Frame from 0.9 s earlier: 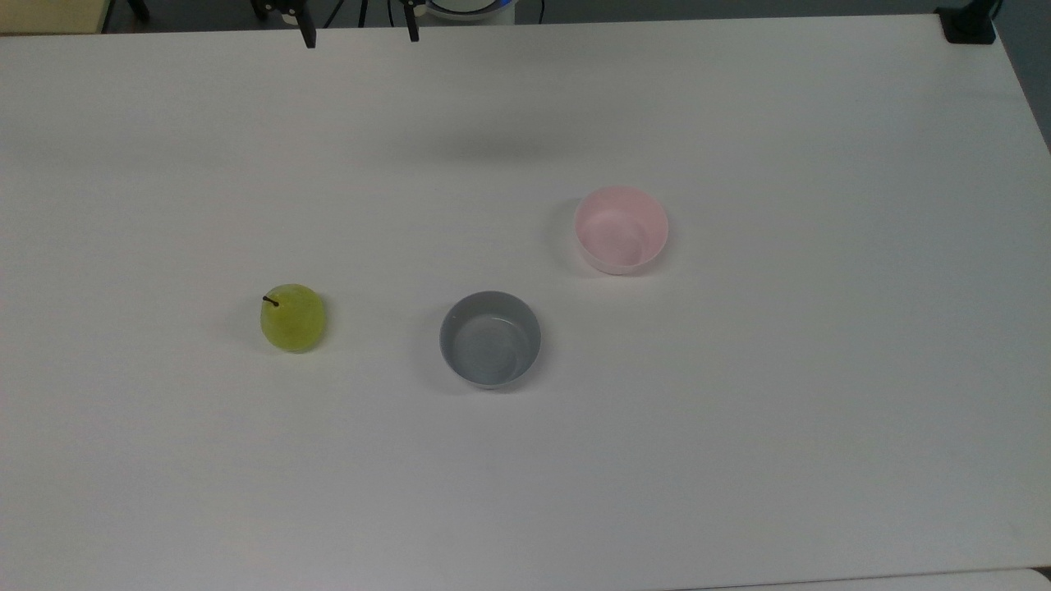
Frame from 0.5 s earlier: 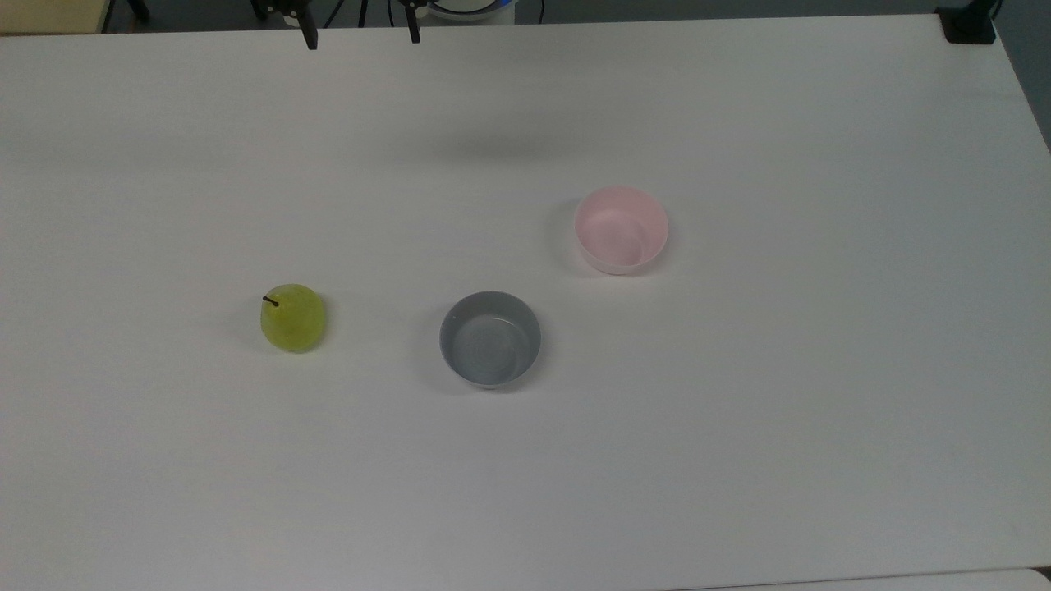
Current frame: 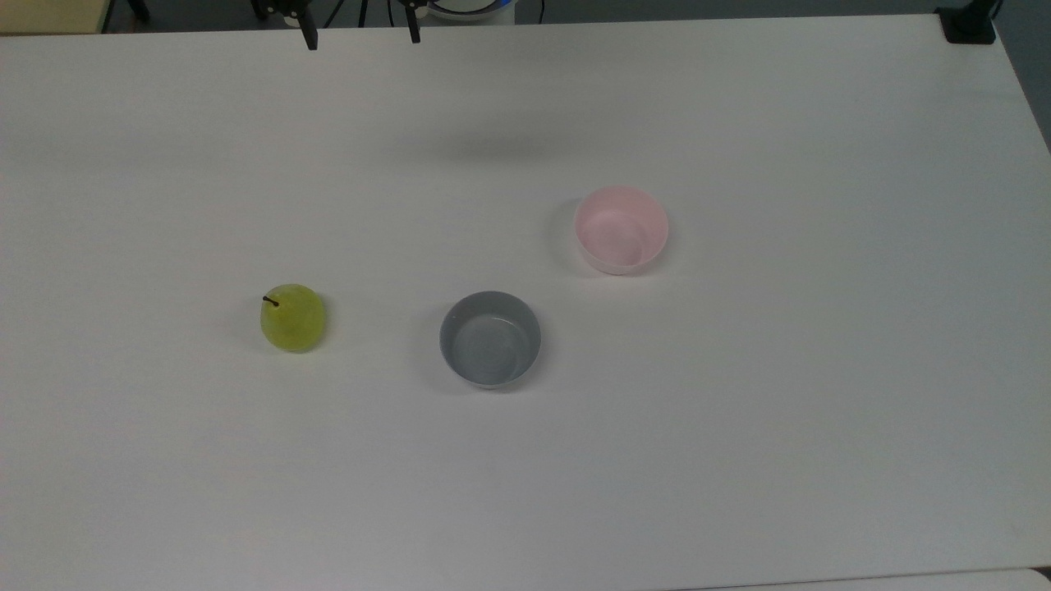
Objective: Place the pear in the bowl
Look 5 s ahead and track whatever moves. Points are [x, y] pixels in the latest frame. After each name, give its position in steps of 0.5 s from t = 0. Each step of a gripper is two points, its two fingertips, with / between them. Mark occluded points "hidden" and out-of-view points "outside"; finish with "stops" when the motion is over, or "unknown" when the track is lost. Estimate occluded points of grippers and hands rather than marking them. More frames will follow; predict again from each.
green pear: [294, 318] [294, 318] [294, 318] [294, 318] [294, 318] [294, 318] [295, 318] [285, 301] [279, 205] [323, 96] [433, 66]
gripper: [319, 45]/[412, 39] [286, 58]/[375, 34] [228, 127]/[320, 110] [225, 194]/[313, 196] [239, 260]/[320, 268] [250, 294]/[327, 302] [264, 315]/[318, 320] [258, 312]/[307, 317] [242, 201]/[298, 207] [287, 87]/[347, 89] [411, 55]/[469, 47]

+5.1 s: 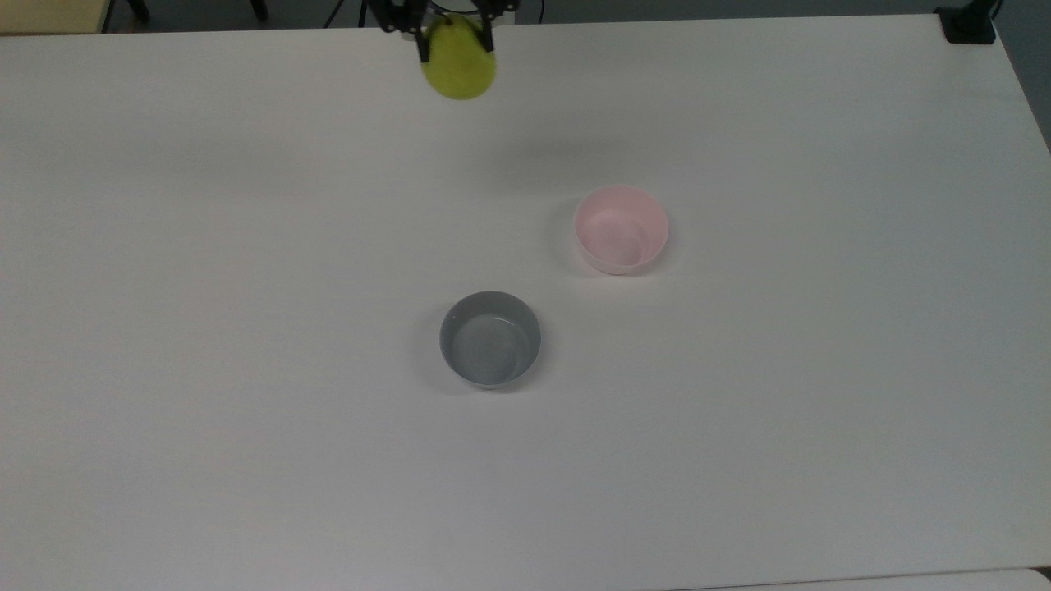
green pear: [458, 59] [539, 104] [608, 152] [616, 217] [613, 230] stops
gripper: [429, 56]/[486, 47] [510, 98]/[563, 86] [589, 155]/[636, 143] [601, 218]/[644, 211] [598, 230]/[642, 225] [589, 226]/[658, 220] [561, 188]/[636, 189] [491, 121]/[574, 132] [420, 48]/[506, 66] [360, 24]/[449, 29] [343, 43]/[436, 37]

